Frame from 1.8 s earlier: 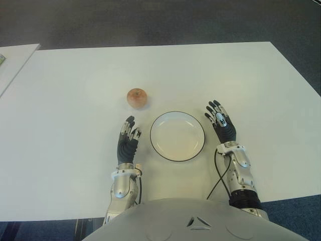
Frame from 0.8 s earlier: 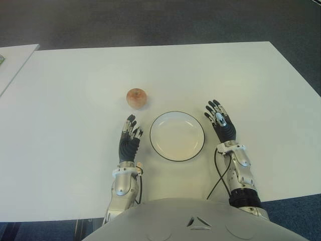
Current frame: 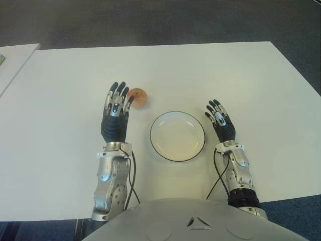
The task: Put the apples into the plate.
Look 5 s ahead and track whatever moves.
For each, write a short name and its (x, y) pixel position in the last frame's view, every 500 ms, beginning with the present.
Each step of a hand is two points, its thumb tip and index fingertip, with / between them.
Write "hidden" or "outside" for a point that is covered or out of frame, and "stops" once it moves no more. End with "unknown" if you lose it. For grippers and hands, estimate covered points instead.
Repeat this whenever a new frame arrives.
left robot hand: (120, 96)/(116, 83) (131, 91)/(126, 75) (142, 86)/(135, 67) (148, 87)/(142, 67) (150, 91)/(146, 72) (149, 94)/(147, 76) (147, 97)/(146, 79) (146, 99)/(144, 81) (145, 99)/(142, 79) (144, 99)/(140, 78) (147, 101)/(142, 80)
right robot hand: (217, 112)/(215, 100) (216, 111)/(214, 99) (215, 111)/(214, 99) (214, 110)/(213, 98) (212, 109)/(212, 97) stops

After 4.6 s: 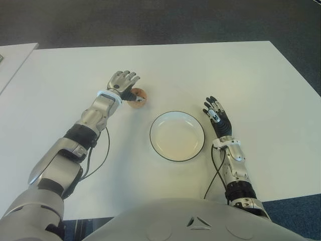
left robot hand: (144, 99)/(139, 78) (148, 102)/(143, 81) (152, 104)/(146, 84) (155, 103)/(147, 84) (156, 100)/(146, 83) (156, 100)/(146, 82) (156, 101)/(146, 83) (154, 102)/(145, 84) (152, 104)/(144, 86) stops
right robot hand: (210, 109)/(211, 96) (210, 110)/(211, 97) (211, 110)/(212, 97) (211, 110)/(212, 97) (212, 110)/(212, 98) (213, 110)/(213, 98) (214, 111)/(214, 99) (216, 111)/(215, 99) (218, 110)/(217, 98) (220, 110)/(219, 98) (222, 109)/(221, 97)

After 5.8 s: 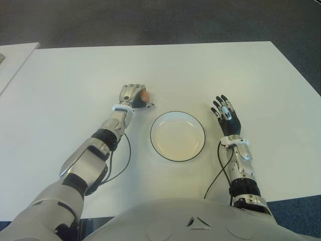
red apple: (139, 97) (143, 79) (158, 87) (170, 103) (176, 120) (178, 131) (178, 139) (178, 143) (177, 139) (175, 136) (174, 134)
left robot hand: (154, 106)/(144, 87) (159, 89)/(148, 69) (172, 100)/(165, 78) (183, 119)/(179, 94) (189, 139)/(186, 111) (189, 150)/(188, 121) (189, 158)/(188, 129) (189, 163)/(188, 134) (188, 158)/(187, 129) (187, 153)/(185, 125) (186, 151)/(188, 118)
right robot hand: (224, 106)/(222, 95) (223, 102)/(222, 92) (221, 101)/(220, 91) (219, 101)/(219, 91) (219, 103)/(219, 92) stops

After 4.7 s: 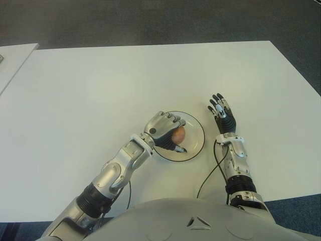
red apple: (175, 135) (174, 134) (174, 134) (169, 138) (166, 141) stops
left robot hand: (187, 152)/(185, 123) (186, 150)/(190, 115) (188, 150)/(190, 115) (189, 148)/(191, 113) (190, 147)/(191, 112) (191, 146)/(191, 111) (184, 136)/(181, 106) (172, 121)/(163, 97) (159, 106)/(145, 89) (156, 115)/(142, 100) (149, 123)/(137, 110)
right robot hand: (218, 104)/(218, 94) (218, 104)/(218, 94) (217, 104)/(217, 94) (217, 105)/(217, 94) (217, 105)/(217, 95) (217, 105)/(217, 95) (216, 106)/(216, 96) (215, 108)/(214, 97) (214, 110)/(213, 98) stops

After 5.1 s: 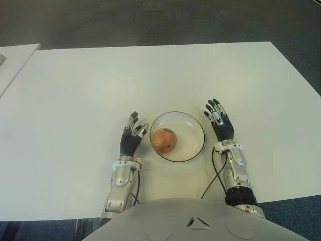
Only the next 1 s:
left robot hand: (147, 124)/(135, 112) (147, 119)/(135, 107) (147, 118)/(135, 105)
right robot hand: (214, 112)/(214, 99) (212, 116)/(215, 101) (214, 118)/(217, 103)

